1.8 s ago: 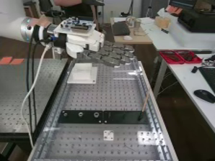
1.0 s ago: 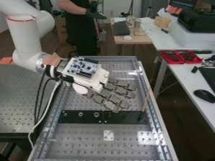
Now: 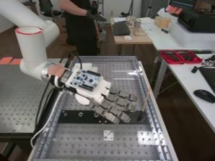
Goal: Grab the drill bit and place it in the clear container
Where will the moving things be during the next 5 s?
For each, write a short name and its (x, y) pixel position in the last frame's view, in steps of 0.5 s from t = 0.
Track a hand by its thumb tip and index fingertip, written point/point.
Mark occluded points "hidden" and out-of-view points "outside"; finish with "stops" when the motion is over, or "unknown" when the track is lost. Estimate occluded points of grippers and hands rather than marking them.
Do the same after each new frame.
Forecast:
white and grey robot hand: (104, 112)/(118, 123) (104, 112)/(118, 122) (104, 111)/(118, 122) (104, 111)/(118, 122) (104, 115)/(121, 127) (101, 116)/(125, 132) (99, 116)/(130, 134) (103, 117)/(134, 134) (110, 118)/(136, 135) (114, 118)/(137, 136) (117, 119)/(139, 137)

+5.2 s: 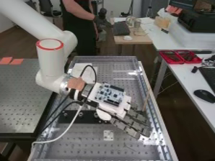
white and grey robot hand: (118, 119)/(139, 138) (119, 118)/(140, 137) (119, 118)/(140, 136) (119, 117)/(140, 136) (120, 116)/(139, 135) (122, 114)/(141, 134) (123, 114)/(143, 135) (124, 114)/(144, 137) (125, 111)/(146, 133) (122, 98)/(147, 118) (113, 68)/(140, 78)

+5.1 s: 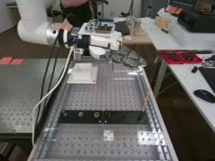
thin metal drill bit: (113, 67) (112, 58) (117, 63) (122, 64) (123, 64) (122, 68) (122, 72) stops
white and grey robot hand: (111, 62)/(138, 69) (111, 53)/(132, 55) (116, 58)/(137, 62) (121, 60)/(142, 64) (122, 59)/(142, 63) (121, 59)/(142, 63) (119, 57)/(139, 62) (107, 48)/(129, 53) (88, 40)/(110, 47) (80, 30)/(101, 38) (83, 30)/(103, 37)

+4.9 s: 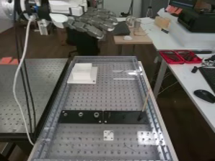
white and grey robot hand: (82, 30)/(102, 37) (88, 31)/(107, 37) (90, 28)/(110, 34) (91, 27)/(112, 33) stops

